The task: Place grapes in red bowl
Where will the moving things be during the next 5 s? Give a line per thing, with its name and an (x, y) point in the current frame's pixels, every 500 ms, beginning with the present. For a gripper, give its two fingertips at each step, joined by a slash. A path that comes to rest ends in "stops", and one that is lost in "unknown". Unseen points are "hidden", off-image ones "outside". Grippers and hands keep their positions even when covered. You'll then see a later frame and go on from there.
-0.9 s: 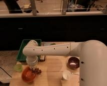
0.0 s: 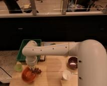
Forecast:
bunch of purple grapes: (37, 71) (36, 70) (35, 70) (34, 70) (34, 70) (34, 70) (34, 70) (34, 70) (34, 70) (34, 71) (34, 72)
robot's right gripper: (32, 70)/(31, 70) (32, 70)/(31, 70) (32, 70)/(31, 70) (31, 71)/(31, 70) (31, 71)/(30, 70) (31, 71)/(30, 70) (31, 71)/(30, 70) (32, 71)/(29, 70) (36, 71)/(25, 69) (37, 71)/(24, 69) (34, 70)/(28, 70)

